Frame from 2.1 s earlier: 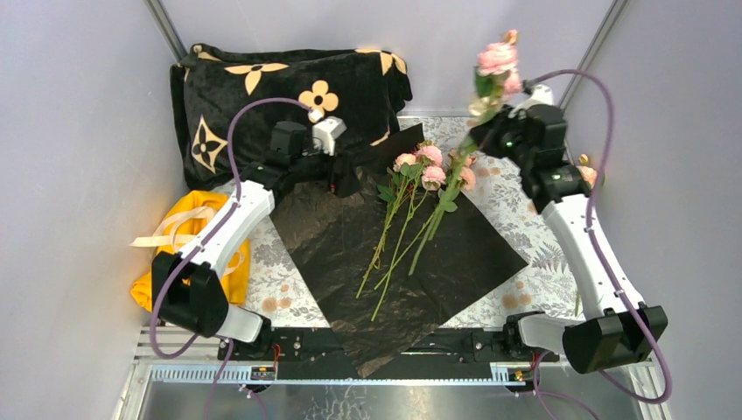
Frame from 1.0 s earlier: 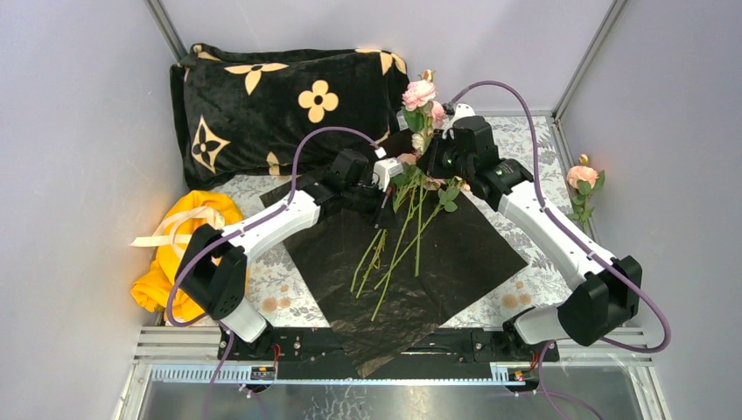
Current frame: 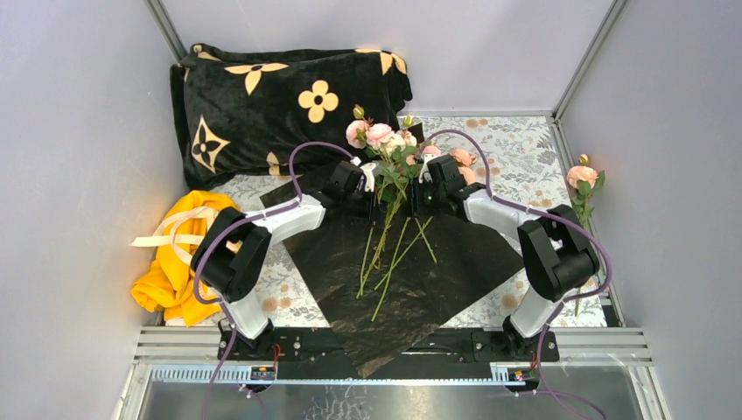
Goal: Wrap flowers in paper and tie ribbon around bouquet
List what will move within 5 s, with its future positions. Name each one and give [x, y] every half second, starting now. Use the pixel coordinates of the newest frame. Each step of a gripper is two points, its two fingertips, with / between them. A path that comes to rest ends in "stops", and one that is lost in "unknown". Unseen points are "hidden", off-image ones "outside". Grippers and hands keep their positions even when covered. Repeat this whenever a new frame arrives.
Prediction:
large pink rose stem: [392, 174] [422, 125] [451, 117] [420, 182] [415, 202] stops
cream rose stem: [388, 190] [368, 170] [384, 195] stops
peach rose stem with bud: [583, 209] [583, 209] [583, 209] [583, 209] [583, 209] [583, 209] [580, 203] [544, 170] [423, 167] [411, 177] [400, 187]
robot's left gripper: [383, 223]/[383, 223] [371, 209]/[371, 209] [372, 229]/[387, 230] [355, 200]/[381, 202] [338, 185]/[365, 186] [340, 187]/[367, 189] [340, 188]/[366, 190] [320, 179]/[347, 178] [292, 174]/[321, 177] [277, 186]/[305, 192] [279, 186]/[307, 194]
robot's right gripper: [404, 212]/[410, 212] [416, 186]/[416, 186] [433, 179]/[433, 179] [396, 221]/[400, 222] [467, 184]/[499, 191] [567, 217]/[595, 229] [587, 227]/[587, 227] [546, 161]/[546, 161] [416, 195]/[416, 195] [381, 206]/[402, 209] [396, 213]/[427, 206]

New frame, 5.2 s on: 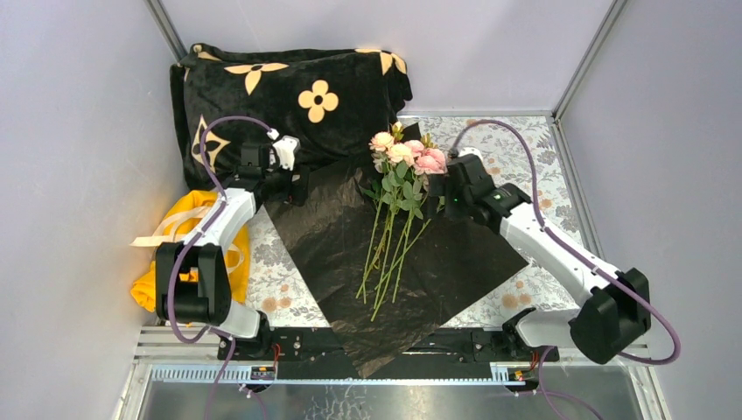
robot's left gripper: [279, 186]/[307, 195] [278, 190]/[305, 200] [323, 228]/[339, 253] [344, 289]/[334, 323] [359, 325]/[340, 348] [350, 340]/[345, 346] [351, 339]/[347, 344] [351, 339]/[349, 343] [358, 303]/[358, 303] [354, 302]/[346, 316] [353, 312]/[340, 328]
robot's right gripper: [429, 210]/[462, 209] [423, 260]/[444, 257] [395, 323]/[414, 306] [398, 310]/[405, 306] [396, 314]/[403, 311] [398, 318]/[404, 315] [397, 317]/[404, 313] [394, 321]/[401, 314] [391, 331]/[402, 315] [391, 357]/[396, 330] [377, 352]/[388, 328]

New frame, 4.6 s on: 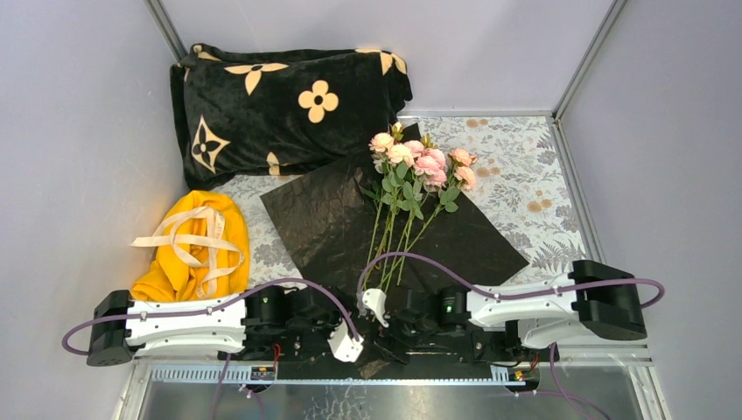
black wrapping paper: [388, 247] [388, 247] [388, 247] [388, 247] [388, 246] [388, 242] [389, 237] stops
robot's left gripper: [354, 304]/[344, 320] [352, 314]/[340, 331] [363, 329]/[344, 346] [363, 334]/[339, 349] [367, 329]/[353, 340] [357, 330]/[357, 330] [368, 293]/[368, 293] [361, 285]/[361, 285] [358, 287]/[358, 287] [358, 276]/[356, 299] [325, 267]/[323, 299]
robot's right gripper: [386, 359]/[392, 332] [377, 346]/[387, 327] [381, 334]/[387, 326] [382, 329]/[388, 322] [383, 329]/[388, 322] [384, 327]/[391, 319] [392, 300]/[408, 283] [396, 312]/[408, 296] [394, 317]/[404, 309] [394, 312]/[394, 312] [400, 304]/[400, 304]

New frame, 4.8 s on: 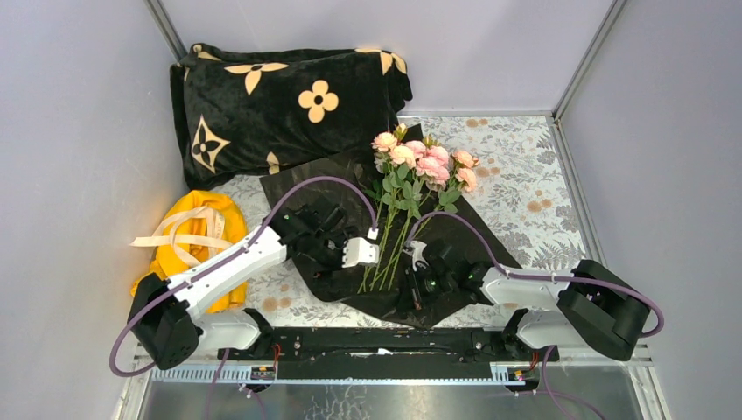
robot's left gripper: [341, 259]/[338, 292] [320, 273]/[321, 306] [349, 269]/[345, 303] [355, 285]/[350, 318] [361, 294]/[361, 294] [357, 290]/[357, 290] [354, 281]/[354, 281] [354, 279]/[354, 280] [336, 257]/[343, 276] [316, 257]/[323, 277] [327, 252]/[331, 277]
robot's right gripper: [398, 308]/[398, 308] [404, 301]/[404, 301] [405, 299]/[405, 299] [404, 295]/[404, 295] [403, 296]/[404, 296] [401, 308]/[414, 305] [398, 311]/[410, 309] [399, 309]/[399, 309] [399, 305]/[399, 305] [406, 306]/[406, 306] [405, 301]/[405, 301]

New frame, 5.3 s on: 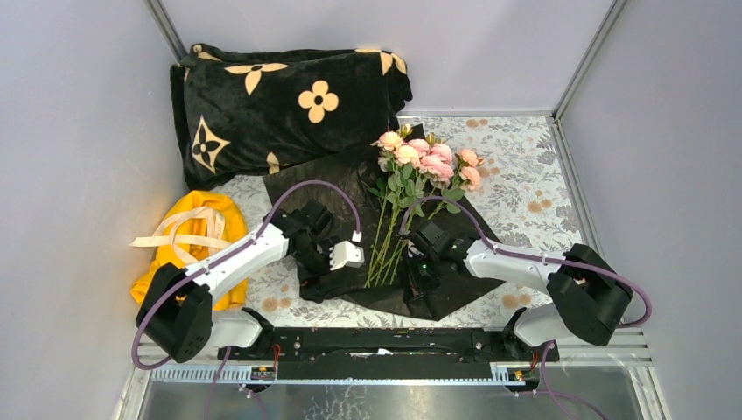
robot's left gripper: [322, 274]/[322, 302] [335, 278]/[336, 296] [337, 288]/[337, 288] [336, 287]/[336, 287] [336, 287]/[336, 287] [336, 287]/[336, 287] [336, 287]/[336, 287] [334, 271]/[339, 284] [345, 265]/[344, 276] [353, 286]/[351, 311] [370, 282]/[370, 282]
robot's right gripper: [405, 299]/[405, 299] [408, 300]/[408, 300] [413, 295]/[413, 295] [414, 292]/[415, 292] [427, 275]/[440, 275] [414, 304]/[434, 315] [424, 313]/[430, 318] [432, 306]/[432, 306] [434, 295]/[434, 295] [436, 296]/[436, 296] [436, 295]/[440, 297]

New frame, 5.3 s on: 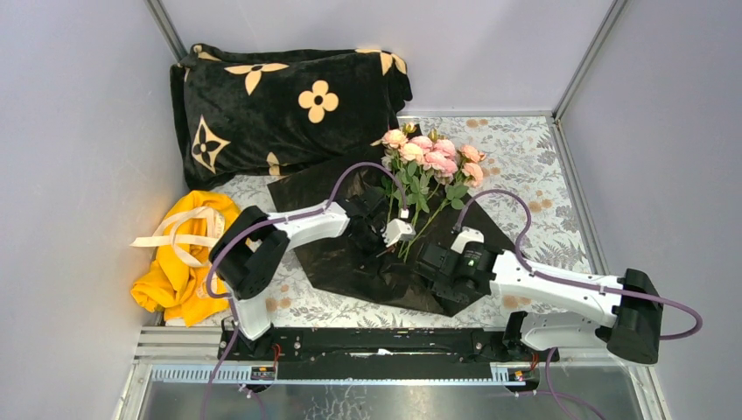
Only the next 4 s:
robot's left gripper: [376, 272]/[376, 272] [374, 272]/[374, 272] [365, 246]/[373, 261] [370, 292]/[370, 292] [361, 294]/[361, 294] [342, 282]/[342, 282] [313, 278]/[313, 278] [372, 269]/[373, 273] [380, 268]/[382, 270]
robot's right gripper: [435, 288]/[450, 293] [396, 293]/[396, 293] [401, 297]/[401, 297] [399, 298]/[399, 298] [400, 300]/[400, 300] [405, 303]/[405, 303] [406, 303]/[406, 303] [408, 304]/[408, 304] [417, 301]/[418, 302]

